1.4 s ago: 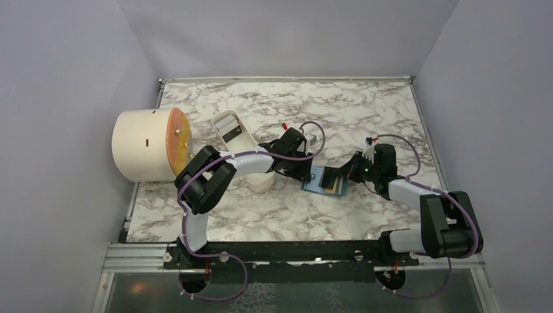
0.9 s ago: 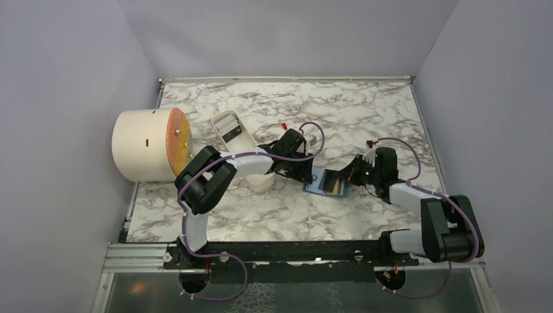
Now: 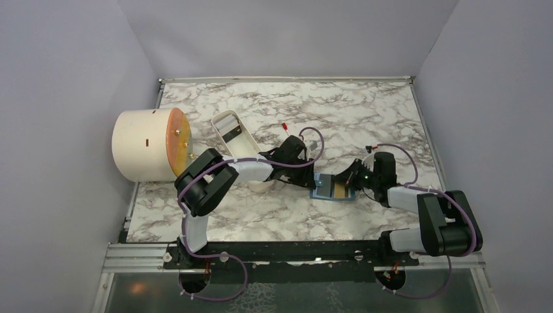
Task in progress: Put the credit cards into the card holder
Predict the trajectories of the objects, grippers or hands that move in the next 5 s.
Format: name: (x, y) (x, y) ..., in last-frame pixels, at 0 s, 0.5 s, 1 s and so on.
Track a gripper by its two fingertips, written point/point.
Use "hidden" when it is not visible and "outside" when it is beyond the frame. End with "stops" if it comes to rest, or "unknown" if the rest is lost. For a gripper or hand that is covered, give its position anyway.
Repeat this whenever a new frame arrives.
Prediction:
robot's left gripper: (311, 187)/(315, 188) (311, 188)/(314, 188) (311, 187)/(314, 188) (310, 186)/(314, 187) (315, 186)/(321, 187) (315, 188)/(322, 189) (316, 188)/(322, 189) (319, 188)/(322, 188) (321, 183)/(324, 183) (329, 185)/(333, 186) (332, 189)/(336, 190)
robot's right gripper: (332, 178)/(333, 179) (332, 178)/(333, 179) (331, 180)/(331, 180) (335, 176)/(338, 178) (334, 182)/(335, 182) (329, 184)/(329, 185) (328, 184)/(328, 184) (326, 186)/(326, 187) (325, 188)/(326, 188) (326, 188)/(326, 189) (330, 187)/(331, 188)

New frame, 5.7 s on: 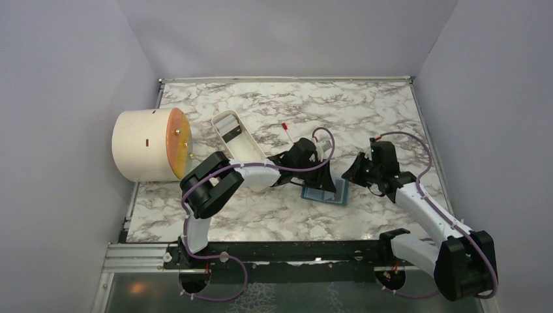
robot's left gripper: (332, 190)/(336, 191) (333, 189)/(337, 189) (334, 188)/(338, 188) (330, 190)/(334, 191) (328, 189)/(330, 190) (327, 191)/(330, 191) (306, 145)/(314, 148) (252, 112)/(263, 120) (234, 117)/(244, 125) (228, 122)/(236, 131) (227, 121)/(234, 128)
robot's right gripper: (343, 176)/(346, 177) (344, 175)/(350, 177) (343, 175)/(349, 177) (336, 179)/(342, 182) (342, 186)/(343, 186) (347, 178)/(352, 179) (343, 166)/(348, 168) (336, 169)/(341, 170) (334, 169)/(339, 170) (334, 164)/(339, 165) (334, 165)/(339, 166)

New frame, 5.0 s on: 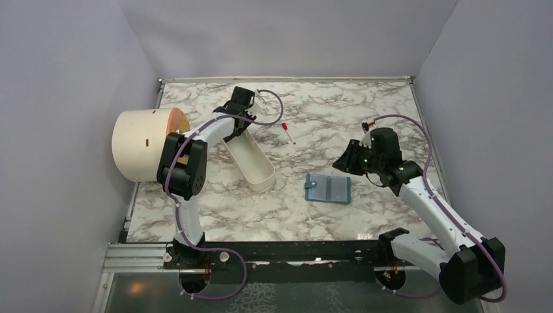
black card: (232, 134) (231, 133) (231, 133) (231, 132) (255, 136) (288, 150) (310, 174) (315, 187) (319, 192) stops
robot's left gripper: (227, 121)/(234, 128) (229, 124)/(231, 126) (234, 127)/(234, 127) (236, 120)/(236, 120) (258, 124)/(258, 124) (284, 143)/(284, 143) (311, 170)/(311, 170) (314, 182)/(314, 182) (317, 184)/(317, 184) stops
robot's right gripper: (334, 165)/(339, 166) (333, 165)/(338, 166) (333, 162)/(338, 163) (332, 162)/(337, 163) (333, 171)/(337, 173) (344, 182)/(349, 184) (344, 187)/(348, 188) stops

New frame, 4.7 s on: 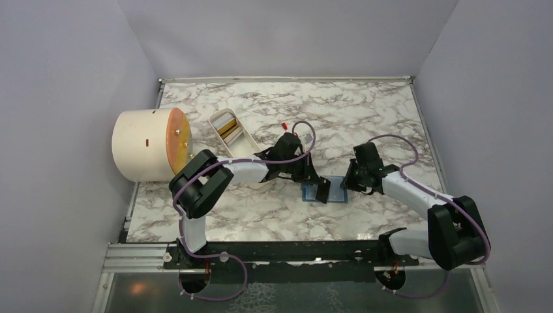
blue card holder: (325, 188) (325, 188) (323, 190) (320, 191) (319, 192) (318, 192) (319, 194) stops
robot's right gripper: (342, 185)/(345, 186) (342, 185)/(344, 186) (341, 187)/(343, 188) (338, 189)/(341, 190) (337, 190)/(339, 191) (337, 190)/(339, 191) (336, 189)/(338, 190) (339, 190)/(342, 191) (339, 198)/(342, 199) stops

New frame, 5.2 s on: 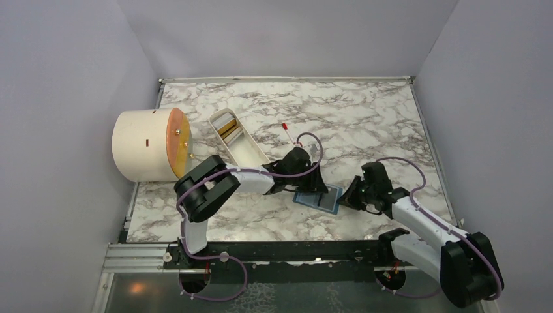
robot's left gripper: (321, 191)/(327, 191) (323, 192)/(327, 192) (325, 191)/(329, 191) (324, 185)/(331, 185) (323, 181)/(330, 183) (325, 189)/(332, 190) (326, 190)/(334, 190) (329, 190)/(336, 190) (328, 192)/(336, 192) (324, 176)/(334, 178) (275, 131)/(283, 135)
robot's right gripper: (338, 201)/(340, 202) (337, 199)/(339, 200) (341, 195)/(344, 196) (341, 185)/(346, 188) (339, 188)/(343, 190) (339, 192)/(343, 194) (339, 193)/(342, 194) (339, 193)/(342, 195) (340, 191)/(345, 193) (340, 187)/(346, 189) (337, 186)/(343, 188)

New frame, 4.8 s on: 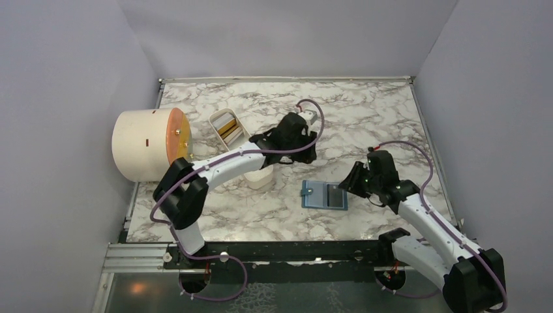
robot's left gripper: (307, 154)/(315, 157) (248, 122)/(256, 128) (230, 127)/(240, 137) (226, 130)/(236, 141) (221, 123)/(230, 134) (218, 121)/(226, 130) (219, 124)/(223, 129) (219, 124)/(223, 128) (219, 124)/(222, 127) (221, 125)/(221, 125) (232, 115)/(232, 115)

